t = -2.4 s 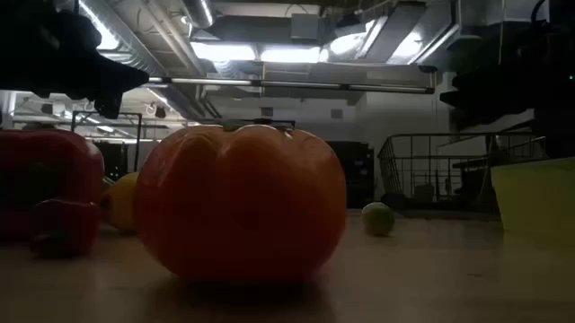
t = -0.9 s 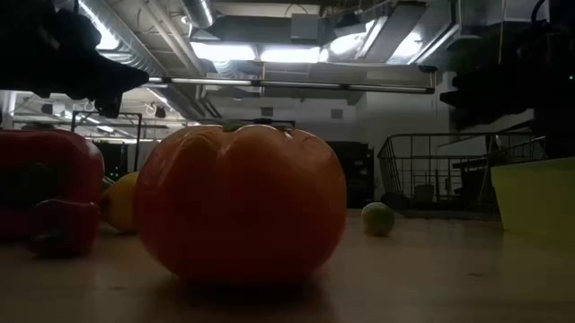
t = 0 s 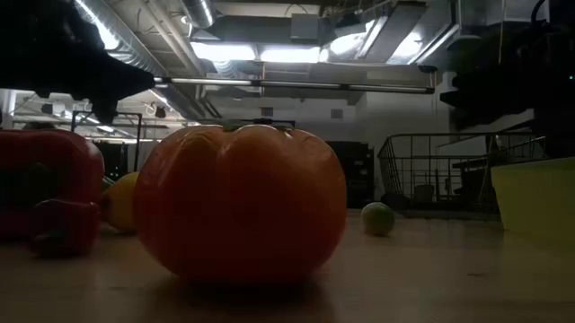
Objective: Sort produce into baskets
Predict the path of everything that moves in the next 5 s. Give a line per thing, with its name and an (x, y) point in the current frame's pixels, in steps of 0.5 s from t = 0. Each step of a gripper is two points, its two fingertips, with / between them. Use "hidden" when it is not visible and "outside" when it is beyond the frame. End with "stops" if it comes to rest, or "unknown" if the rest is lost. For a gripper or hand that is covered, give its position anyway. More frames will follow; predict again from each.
robot's left gripper: (156, 85)/(154, 80) (159, 86)/(158, 64) (151, 37)/(155, 16) (184, 44)/(197, 39) (197, 111)/(207, 112) (179, 127)/(187, 130) (167, 134)/(174, 138) (165, 164)/(167, 169) (169, 169)/(170, 176) (168, 177)/(168, 183) (166, 185)/(169, 192)

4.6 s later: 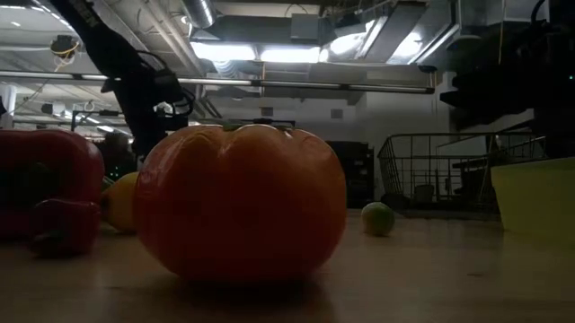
dark red pomegranate: hidden hidden hidden hidden (298, 78) (360, 64) (403, 100) (443, 161) (458, 193) stops
robot's left gripper: (169, 177)/(170, 184) (168, 185)/(172, 193) (173, 187)/(178, 192) (232, 154)/(241, 149) (295, 66)/(307, 45) (384, 61)/(405, 38) (411, 112)/(434, 91) (408, 119)/(433, 97) (404, 93)/(429, 73) (358, 76)/(377, 56) (254, 128)/(267, 110)

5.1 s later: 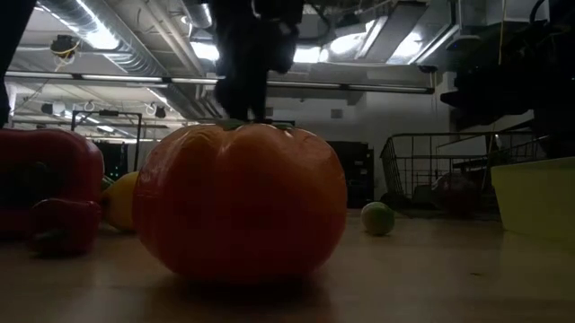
small red tomato: hidden hidden hidden hidden hidden (373, 86) (407, 96) (418, 95) (433, 174) (433, 193) (429, 195)
robot's left gripper: (240, 138)/(254, 123) (217, 169)/(229, 161) (214, 194)/(225, 189) (219, 198)/(231, 194) (271, 162)/(288, 150) (372, 96)/(391, 71) (406, 107)/(424, 79) (415, 106)/(431, 79) (413, 108)/(430, 77) (402, 87)/(411, 52) (387, 44)/outside

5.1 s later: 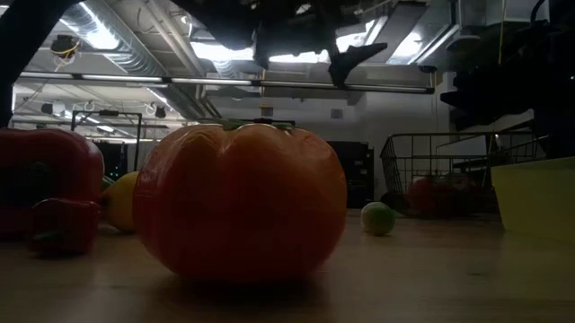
red chili pepper: hidden hidden hidden hidden hidden hidden hidden (411, 99) (415, 129) (422, 180) (425, 200)
robot's left gripper: (384, 44)/outside (275, 136)/(286, 116) (267, 178)/(278, 176) (263, 208)/(273, 211) (267, 214)/(271, 215) (339, 160)/(346, 155) (382, 67)/(390, 59) (422, 101)/(430, 95) (406, 116)/(424, 104) (358, 62)/(370, 51) (287, 47)/(292, 33)
robot's right gripper: (456, 78)/(443, 94) (458, 68)/(444, 92) (466, 31)/(448, 60) (464, 29)/(447, 58) (464, 29)/(447, 58) (464, 29)/(447, 58) (464, 29)/(447, 58) (467, 23)/(448, 52) (468, 22)/(449, 52) (455, 6)/(437, 36) (411, 10)/(389, 41)

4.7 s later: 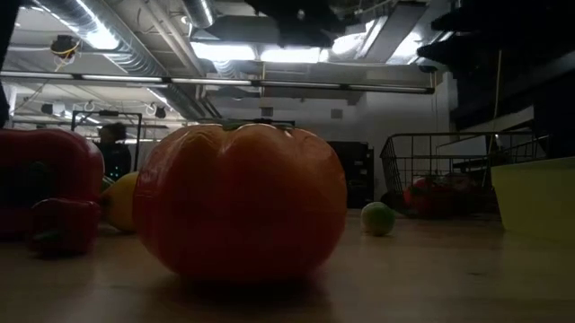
small green sprout: (377, 219) (377, 219) (377, 219) (377, 219) (377, 219) (375, 217) (391, 184) (462, 125) hidden hidden hidden
robot's left gripper: (331, 42)/(340, 30) (264, 45)/(267, 29) (234, 60)/(235, 42) (234, 73)/(235, 53) (234, 72)/(235, 52) (234, 72)/(235, 52) (234, 73)/(235, 52) (233, 69)/(233, 47) (228, 59)/(224, 33) (222, 41)/(207, 1) (154, 81)/(90, 32)
robot's right gripper: (432, 16)/(417, 44) (400, 22)/(376, 53) (388, 125)/(361, 137) (390, 201)/(363, 199) (384, 212)/(359, 206) (374, 208)/(363, 205) (397, 174)/(387, 177) (472, 94)/(455, 102) outside outside outside

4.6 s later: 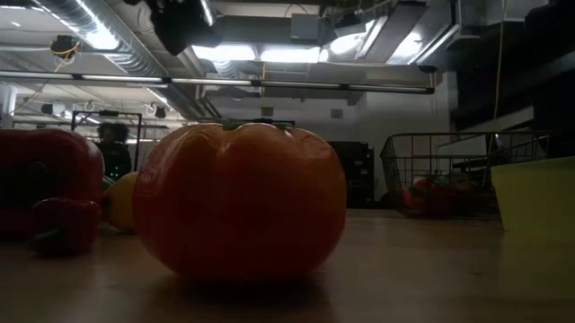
small red bell pepper: (66, 228) (66, 228) (66, 228) (66, 228) (68, 222) (135, 167) (253, 81) (314, 42) (339, 23) (342, 17) (389, 37)
robot's left gripper: (213, 44)/(192, 1) (141, 100)/(68, 55) (134, 168)/(35, 157) (115, 225)/outside (98, 233)/(34, 243) (160, 169)/(122, 164) (298, 87)/(295, 67) (352, 37)/(356, 10) (358, 31)/(363, 3) (361, 25)/outside (361, 27)/outside
robot's right gripper: outside outside outside outside outside outside/(568, 85) (466, 41)/(428, 26) (371, 19)/(346, 5) (358, 7)/outside (353, 2)/outside (353, 2)/outside

